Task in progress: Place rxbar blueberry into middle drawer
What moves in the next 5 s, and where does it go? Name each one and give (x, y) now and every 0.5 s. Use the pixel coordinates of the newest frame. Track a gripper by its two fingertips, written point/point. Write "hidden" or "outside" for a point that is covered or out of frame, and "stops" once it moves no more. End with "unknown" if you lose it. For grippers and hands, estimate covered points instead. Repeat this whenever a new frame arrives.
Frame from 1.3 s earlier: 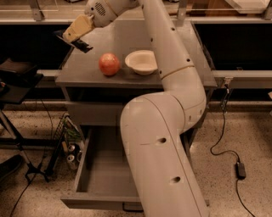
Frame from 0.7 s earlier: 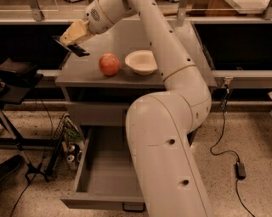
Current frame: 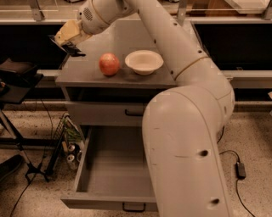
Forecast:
dark blue rxbar snack bar: (67, 47) (79, 59) (97, 73) (116, 83) (131, 92) (139, 106) (145, 118) (152, 129) (158, 139) (160, 147) (158, 155)
robot gripper with yellow fingers: (57, 42)/(65, 44) (70, 54)/(77, 56) (89, 69)/(96, 70) (109, 79)/(116, 81) (125, 88)/(131, 90) (131, 103)/(138, 104) (138, 115)/(145, 117) (144, 126)/(152, 128) (150, 137)/(160, 139) (151, 146)/(163, 149) (150, 153)/(163, 158)

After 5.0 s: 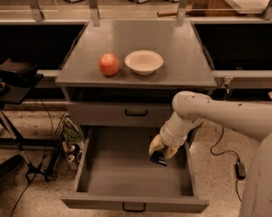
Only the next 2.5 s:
dark blue rxbar snack bar: (158, 155) (156, 160) (154, 166) (153, 170) (152, 177) (151, 184)
robot gripper with yellow fingers: (150, 153)/(163, 158) (148, 158)/(161, 163) (146, 162)/(160, 168) (145, 166)/(159, 172) (140, 162)/(167, 173) (135, 159)/(175, 174)

